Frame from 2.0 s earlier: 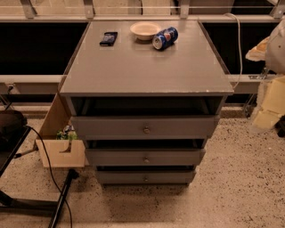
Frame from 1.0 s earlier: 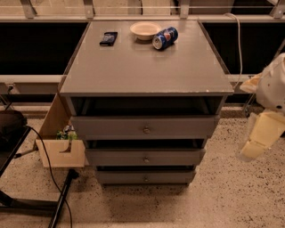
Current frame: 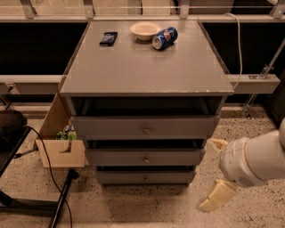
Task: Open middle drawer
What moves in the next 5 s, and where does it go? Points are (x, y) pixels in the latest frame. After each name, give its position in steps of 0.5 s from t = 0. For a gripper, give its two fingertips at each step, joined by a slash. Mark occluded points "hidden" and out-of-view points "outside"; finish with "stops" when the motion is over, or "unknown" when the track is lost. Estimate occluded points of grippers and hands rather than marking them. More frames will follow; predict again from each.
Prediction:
robot gripper: (208, 141)/(200, 209) (205, 134)/(198, 202) (204, 136)/(199, 203) (203, 139)/(200, 202) (200, 141)/(199, 198) (197, 143)/(197, 195) (196, 143)/(196, 194) (191, 146)/(192, 194) (186, 148)/(188, 193) (182, 148)/(183, 192) (177, 149)/(178, 191)

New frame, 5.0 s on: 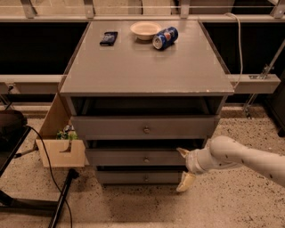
robot gripper: (177, 149)/(178, 191) (173, 147)/(175, 187) (171, 145)/(174, 184) (172, 144)/(175, 183) (172, 142)/(175, 179) (173, 140)/(175, 177) (173, 141)/(175, 177) (174, 142)/(174, 178) (174, 144)/(175, 181) (174, 147)/(176, 182) (177, 151)/(179, 187)

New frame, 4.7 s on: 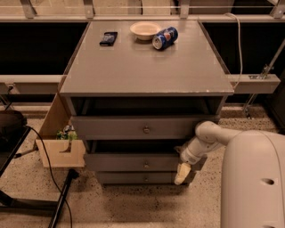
gray drawer with knob: (145, 157) (145, 159) (145, 161) (145, 163) (145, 163) (145, 163) (145, 163) (145, 164) (145, 165) (145, 167) (145, 169)
robot gripper: (175, 148)/(176, 183) (178, 153)/(181, 189) (180, 158)/(184, 194) (180, 160)/(185, 195) (178, 159)/(183, 194) (176, 158)/(181, 193) (176, 158)/(181, 193) (177, 159)/(182, 193) (180, 161)/(186, 196) (185, 165)/(190, 203) (187, 172)/(191, 215)

